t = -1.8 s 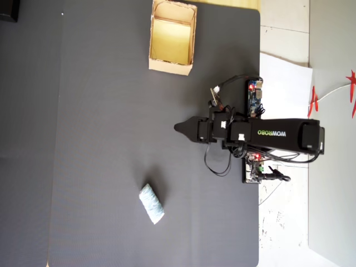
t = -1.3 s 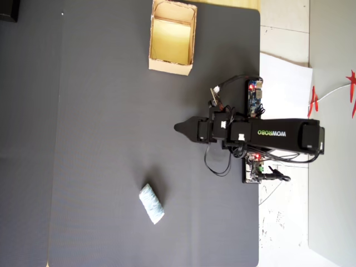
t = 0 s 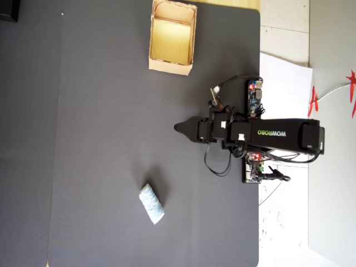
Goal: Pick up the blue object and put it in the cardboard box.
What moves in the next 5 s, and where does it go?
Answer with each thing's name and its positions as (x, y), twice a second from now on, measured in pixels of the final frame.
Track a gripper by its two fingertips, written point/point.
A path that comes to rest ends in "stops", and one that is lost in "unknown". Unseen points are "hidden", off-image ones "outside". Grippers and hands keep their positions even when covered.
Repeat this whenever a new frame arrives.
light blue thread spool: (152, 204) (152, 204) (152, 204) (152, 204) (152, 204) (152, 204) (152, 204) (150, 205) (146, 206) (147, 205) (150, 195)
black robot gripper: (175, 127)/(177, 128) (175, 128)/(177, 128) (175, 141)/(177, 141) (179, 168)/(181, 167) (178, 182)/(182, 177) (177, 196)/(183, 188) (155, 216)/(167, 199) (144, 210)/(158, 201) (140, 213)/(153, 203) (140, 208)/(153, 203) (143, 198)/(155, 193)

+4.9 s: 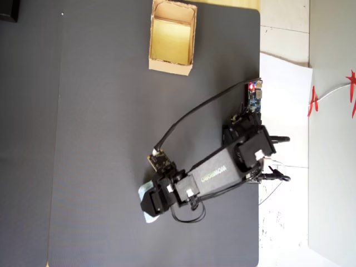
light blue thread spool: (149, 202) (154, 169) (160, 136) (169, 77) (173, 44) (173, 43) (172, 48) stops
black robot gripper: (141, 205)/(154, 200) (147, 169)/(159, 168) (153, 133)/(165, 136) (166, 68)/(174, 83) (172, 31)/(176, 51) (170, 27)/(173, 49) (165, 40)/(168, 62) (159, 85)/(165, 101) (164, 114)/(171, 123) (169, 118)/(175, 125) (173, 122)/(178, 127)

